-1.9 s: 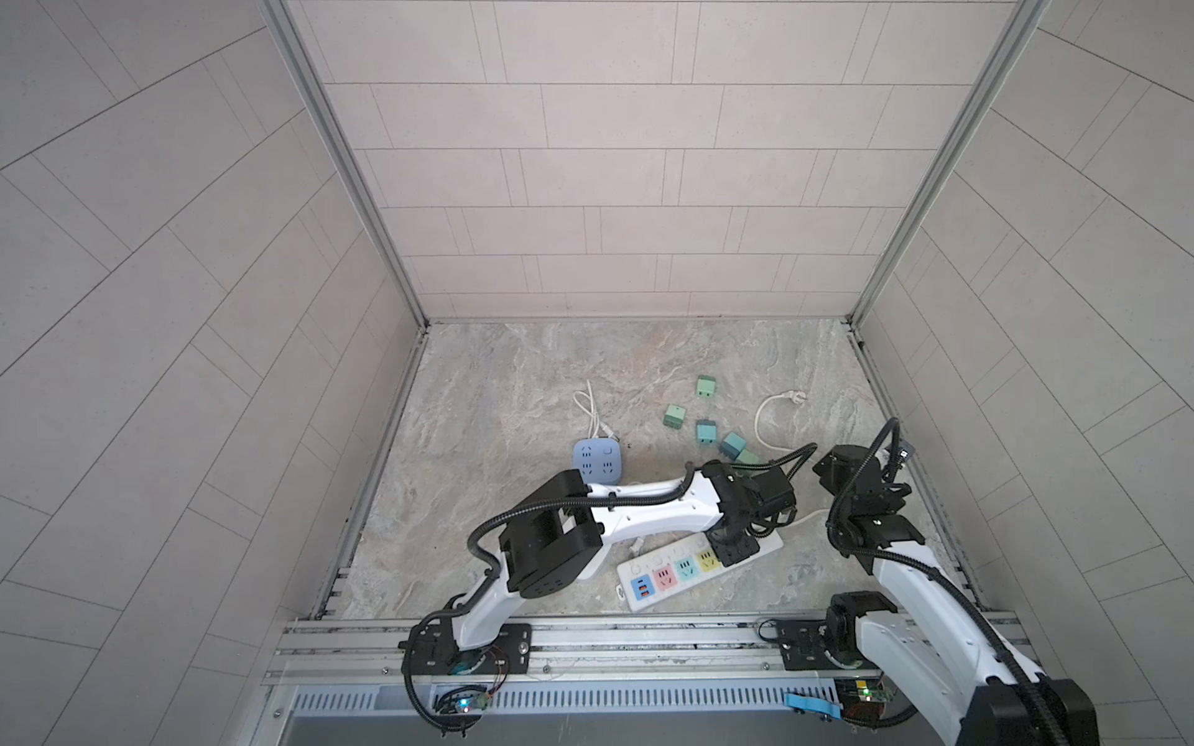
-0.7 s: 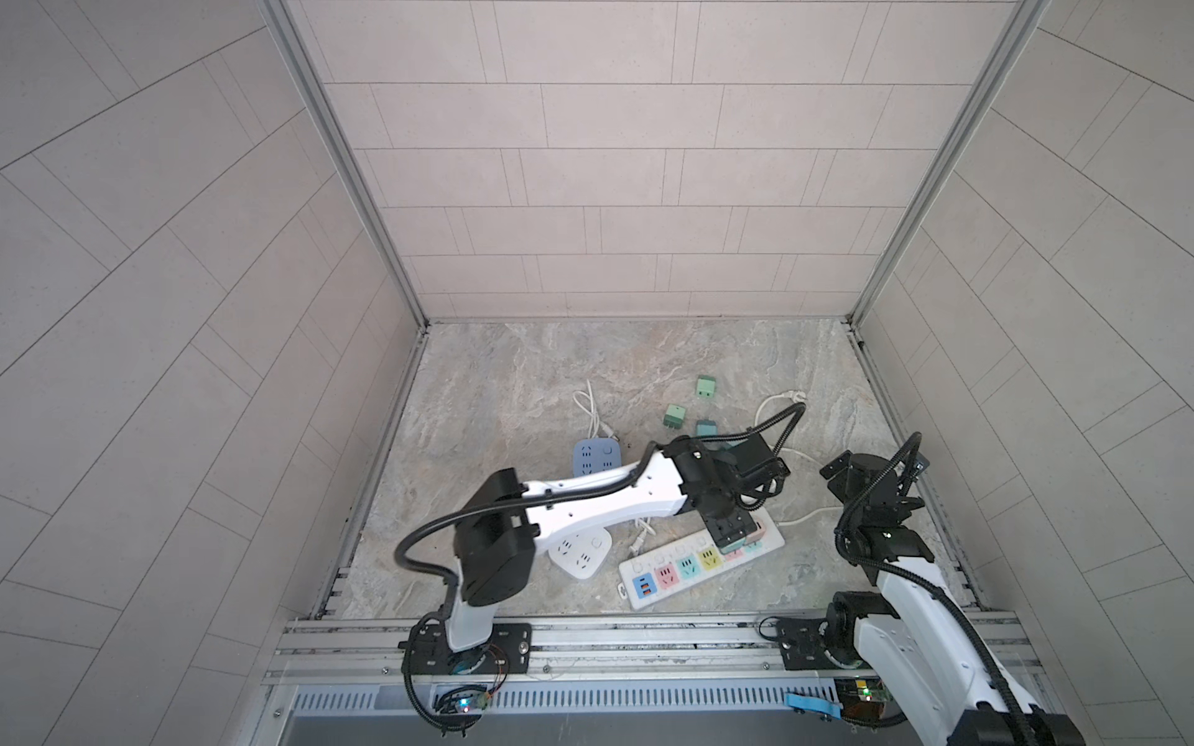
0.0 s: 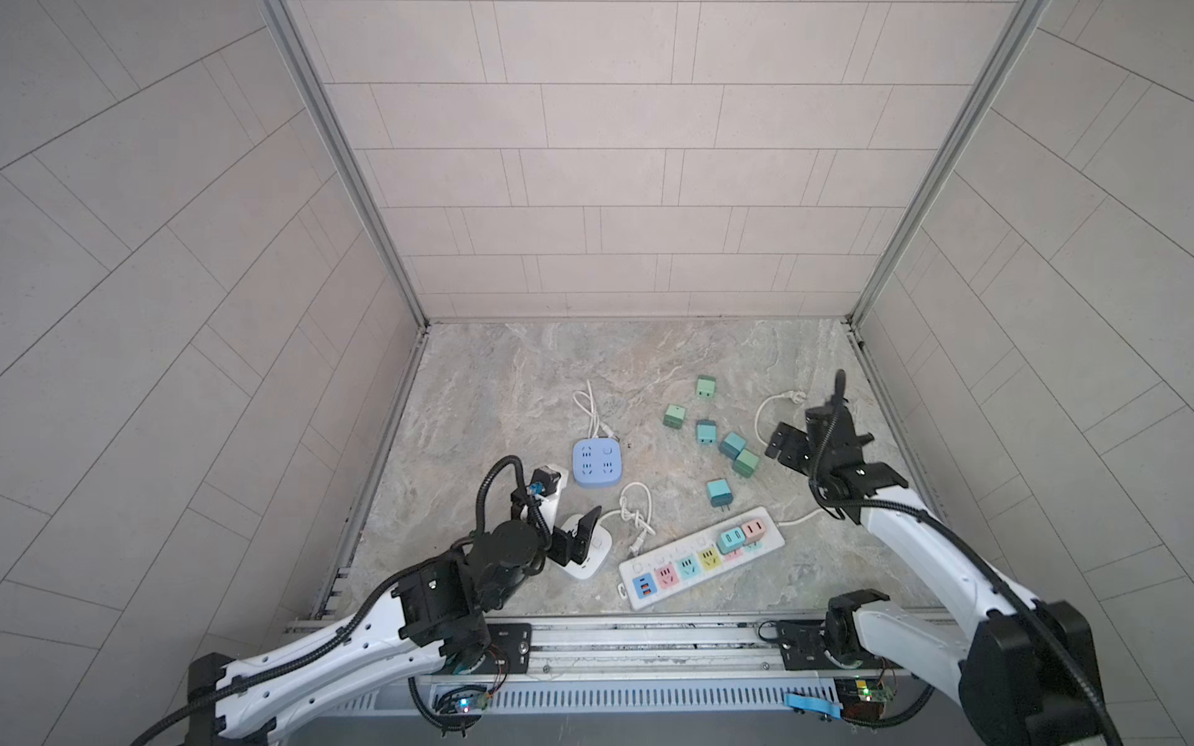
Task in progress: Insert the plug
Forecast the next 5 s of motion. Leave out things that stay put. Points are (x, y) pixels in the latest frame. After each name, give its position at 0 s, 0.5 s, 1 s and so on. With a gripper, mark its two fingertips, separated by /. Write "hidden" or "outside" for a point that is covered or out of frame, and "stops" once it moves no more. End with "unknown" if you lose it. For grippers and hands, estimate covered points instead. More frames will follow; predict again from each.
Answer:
teal plug: (718, 492) (718, 492) hidden hidden hidden hidden hidden (666, 496) (660, 501) hidden hidden
left gripper: (562, 517)/(601, 507) (557, 523)/(597, 514) (564, 528)/(603, 519) (566, 527)/(605, 520) (571, 525)/(609, 517) (589, 512)/(623, 513) (609, 499)/(638, 508) (628, 485)/(653, 504) (647, 486)/(661, 508) (657, 487)/(666, 512) (662, 489)/(668, 512)
right gripper: (767, 453)/(782, 423) (709, 488)/(711, 455) (705, 505)/(701, 473) (705, 508)/(700, 478) (706, 504)/(701, 479) (694, 505)/(693, 481) (679, 507)/(684, 483) (664, 509)/(675, 485) (654, 514)/(665, 490) stops

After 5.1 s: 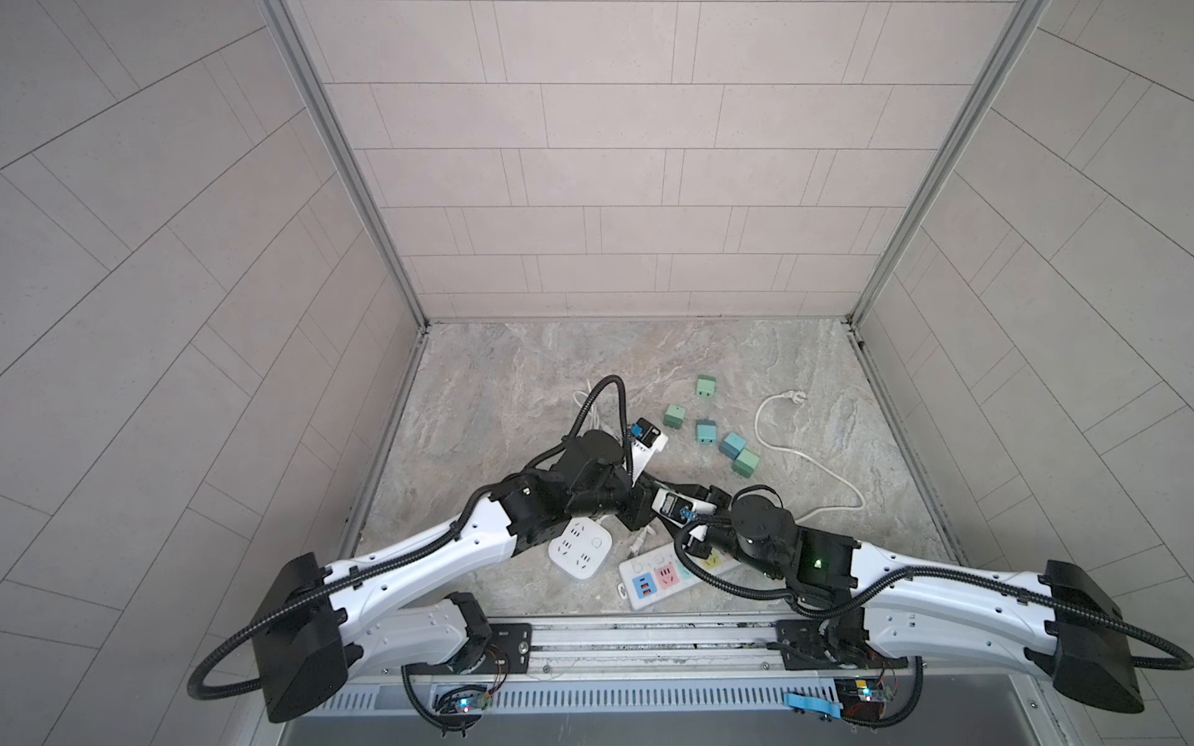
left gripper: (662, 489)/(668, 511) (664, 489)/(669, 510) (656, 487)/(665, 506) (635, 483)/(651, 497) (633, 492)/(654, 502) (659, 518)/(681, 527) (684, 545)/(708, 552) (701, 564)/(725, 562) stops
right gripper: (649, 511)/(662, 483) (650, 513)/(664, 481) (672, 510)/(682, 474) (723, 499)/(727, 461) (757, 491)/(759, 453) (767, 489)/(773, 451) (776, 486)/(787, 450) stops

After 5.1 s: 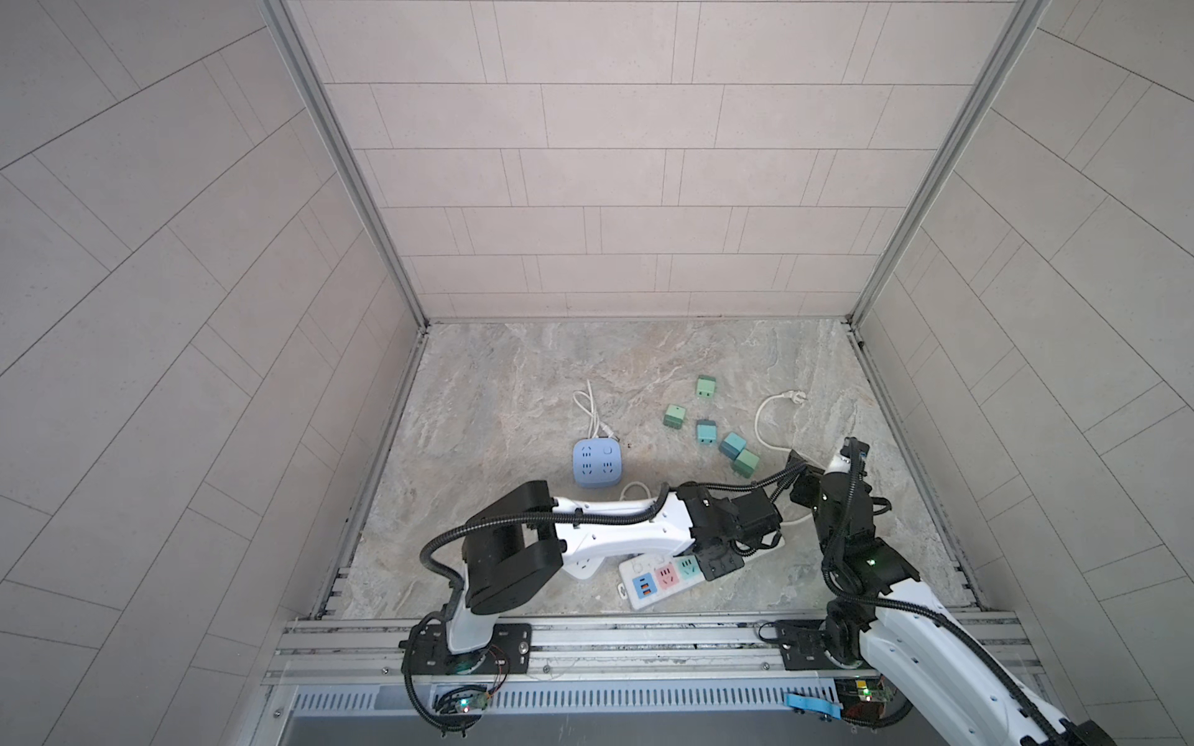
left gripper: (705, 569)/(731, 559) (702, 562)/(727, 553) (700, 558)/(724, 548) (700, 559)/(724, 549) (697, 563)/(725, 552) (676, 546)/(709, 538) (612, 520)/(646, 516) (565, 501)/(603, 485) (553, 496)/(593, 485) stops
right gripper: (780, 485)/(793, 449) (780, 485)/(793, 449) (780, 485)/(793, 449) (780, 485)/(793, 449) (780, 485)/(794, 449) (780, 485)/(795, 449) (782, 476)/(800, 442) (719, 452)/(728, 419) (682, 458)/(684, 424) (685, 446)/(685, 414) (681, 440)/(679, 408)

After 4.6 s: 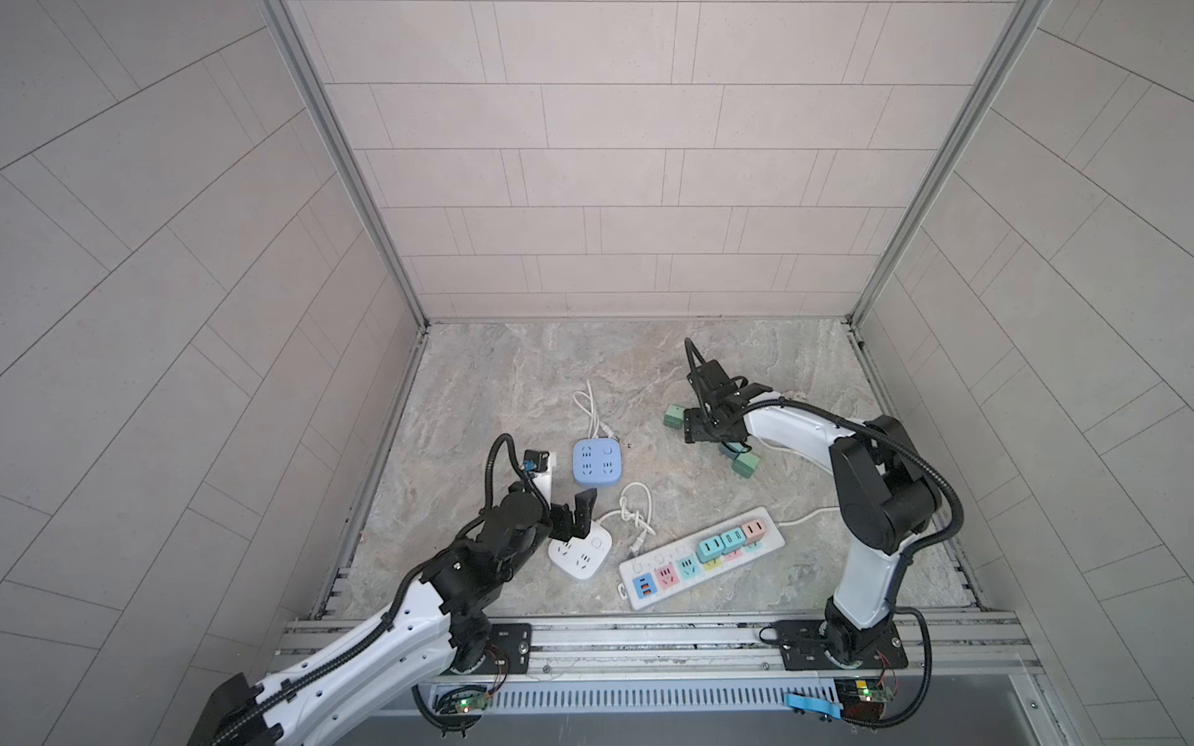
teal plug: hidden hidden (687, 435) hidden hidden hidden (655, 429) (655, 429) (655, 429) hidden hidden
right gripper: (687, 442)/(687, 410) (680, 440)/(677, 408) (664, 444)/(660, 412) (642, 474)/(631, 444) (657, 485)/(647, 453) (661, 469)/(657, 436) (666, 453)/(666, 420) (640, 422)/(643, 390) (638, 435)/(638, 405) (644, 444)/(645, 416) (650, 448)/(651, 422)

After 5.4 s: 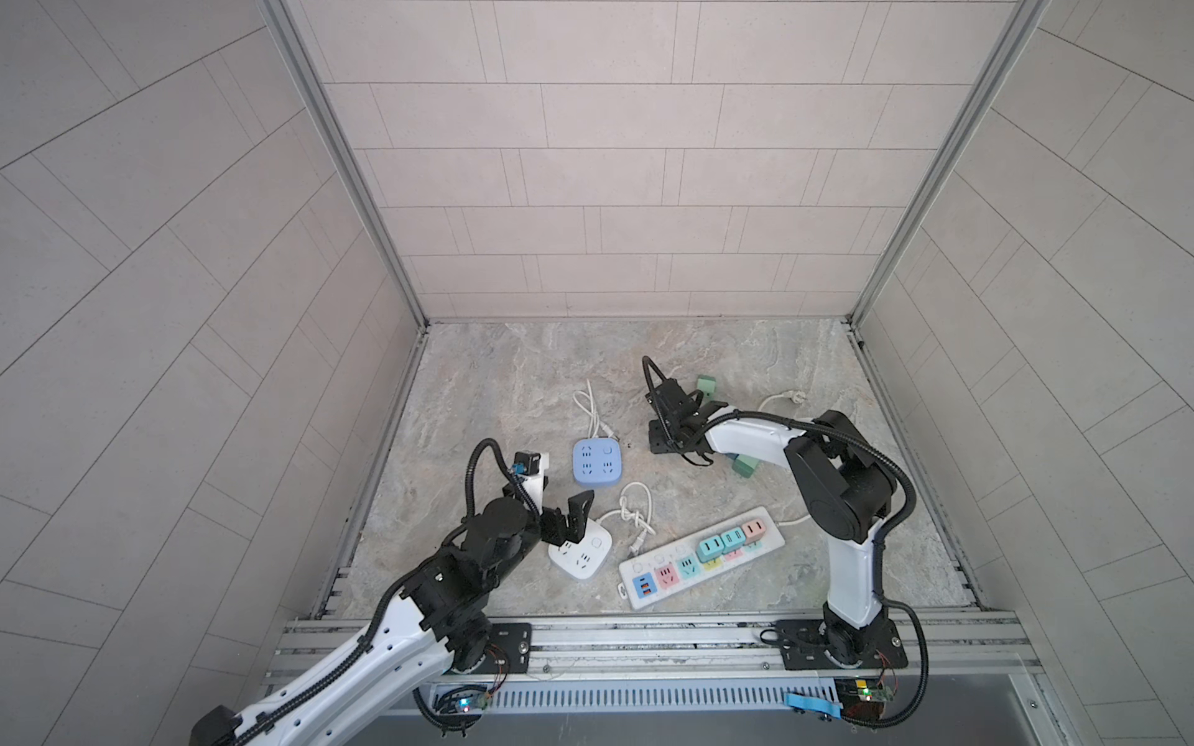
teal plug: hidden (685, 423) (670, 458) (658, 485) (654, 490) (649, 490) (646, 490) (644, 489) (622, 482) (622, 501) (645, 535)
left gripper: (556, 498)/(595, 490) (563, 485)/(604, 496) (589, 481)/(621, 498) (613, 478)/(636, 500) (629, 480)/(647, 500) (639, 482)/(646, 501) (640, 483)/(644, 500) (638, 481)/(644, 498) (613, 477)/(626, 490) (612, 497)/(629, 510) (653, 540)/(670, 552)
right gripper: (653, 449)/(653, 425) (675, 431)/(698, 427) (661, 467)/(679, 453) (651, 497)/(665, 474) (648, 504)/(661, 481) (642, 504)/(655, 481) (637, 508)/(652, 481) (633, 516)/(654, 468) (708, 490)/(720, 445) (768, 470)/(776, 432) (780, 470)/(796, 436)

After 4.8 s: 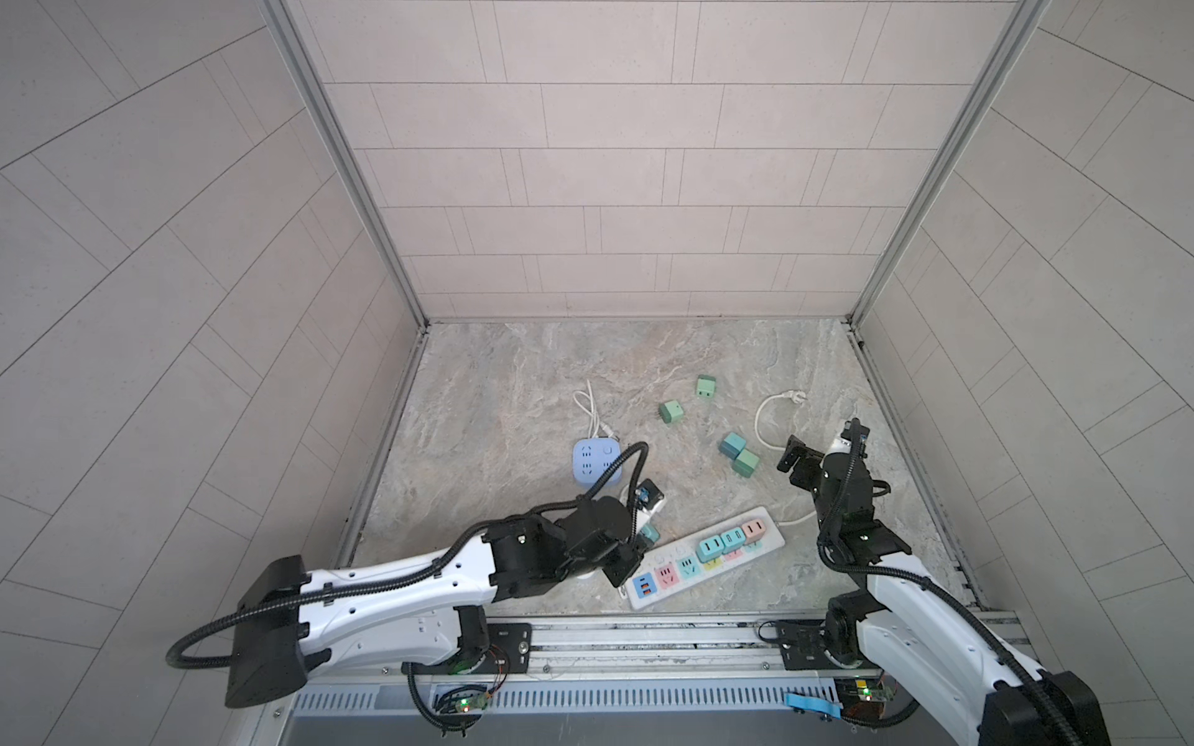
teal plug: (645, 535) hidden hidden hidden hidden hidden hidden hidden hidden (690, 556) (690, 556)
left gripper: (636, 532)/(651, 546) (677, 554)/(700, 561) (678, 574)/(704, 566) (675, 580)/(701, 569) (675, 576)/(701, 565) (677, 574)/(703, 563) (679, 573)/(705, 562) (678, 571)/(706, 559) (665, 568)/(701, 555) (627, 546)/(660, 541) (601, 533)/(638, 525)
right gripper: (778, 468)/(793, 435) (784, 472)/(800, 438) (784, 472)/(800, 439) (784, 472)/(800, 440) (784, 472)/(800, 440) (784, 472)/(800, 440) (784, 472)/(800, 440) (784, 472)/(800, 440) (784, 472)/(800, 440) (775, 468)/(791, 437) (733, 451)/(743, 420)

